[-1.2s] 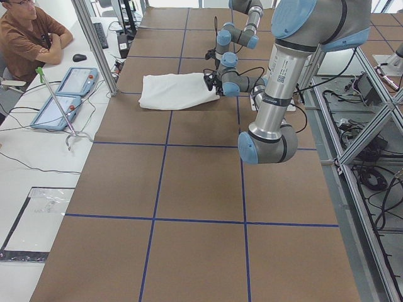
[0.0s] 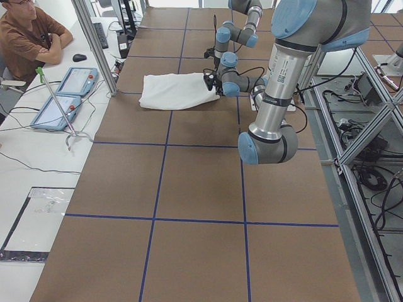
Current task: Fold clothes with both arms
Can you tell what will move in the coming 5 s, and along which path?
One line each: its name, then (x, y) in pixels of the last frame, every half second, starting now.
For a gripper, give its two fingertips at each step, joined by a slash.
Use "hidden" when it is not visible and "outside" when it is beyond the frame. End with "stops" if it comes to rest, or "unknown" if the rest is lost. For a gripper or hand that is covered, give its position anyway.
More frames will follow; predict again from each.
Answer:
white cloth: (179, 91) (189, 91) (199, 92) (209, 92) (204, 92) (201, 93) (199, 93) (198, 94) stops
robot's left gripper: (217, 94)/(217, 93) (220, 91)/(220, 91) (236, 89)/(236, 89) (246, 82)/(245, 81) (226, 78)/(226, 78) (213, 79)/(213, 79) (199, 82)/(199, 81) (190, 86)/(190, 86) (188, 87)/(188, 86) (187, 86)/(186, 84) (186, 92)/(180, 79)
robot's right gripper: (218, 80)/(218, 80) (224, 78)/(224, 77) (240, 71)/(241, 70) (244, 66)/(245, 66) (228, 63)/(228, 62) (210, 64)/(211, 63) (202, 64)/(203, 63) (196, 65)/(197, 65) (192, 66)/(193, 66) (189, 66)/(192, 65) (186, 66)/(195, 62)

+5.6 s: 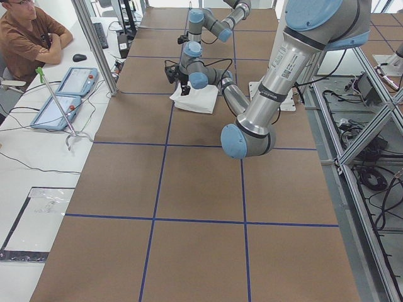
white cloth: (195, 95) (195, 95) (195, 95) (195, 95) (195, 95) (194, 92) (193, 89) stops
robot's left gripper: (182, 95)/(177, 82) (183, 101)/(178, 88) (185, 104)/(180, 91) (185, 105)/(181, 91) (185, 104)/(181, 91) (185, 104)/(181, 90) (185, 103)/(181, 89) (183, 102)/(179, 88) (170, 112)/(169, 98) (159, 136)/(163, 121) (160, 171)/(169, 154)
robot's right gripper: (189, 71)/(197, 66) (191, 76)/(198, 70) (191, 78)/(198, 73) (193, 78)/(194, 77) (192, 77)/(192, 77) (187, 71)/(188, 71) (188, 70)/(188, 69) (180, 64)/(185, 61) (169, 44)/(174, 37) (173, 22)/(176, 16) (187, 9)/(187, 4)

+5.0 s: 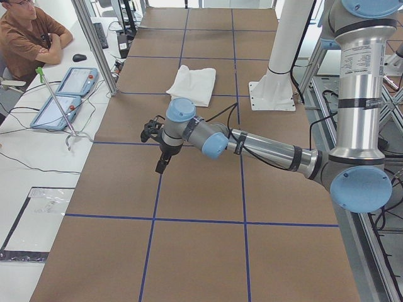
robot's left gripper: (160, 170)/(169, 153) (165, 193)/(176, 175) (169, 205)/(178, 186) (176, 223)/(182, 202) (179, 221)/(184, 200) (181, 216)/(186, 195) (182, 217)/(188, 196) stops
robot's right gripper: (187, 9)/(187, 4) (195, 5)/outside (200, 8)/(200, 3) (198, 7)/(199, 3) (198, 4)/(200, 0) (200, 3)/outside (201, 4)/outside (201, 6)/(203, 2) stops

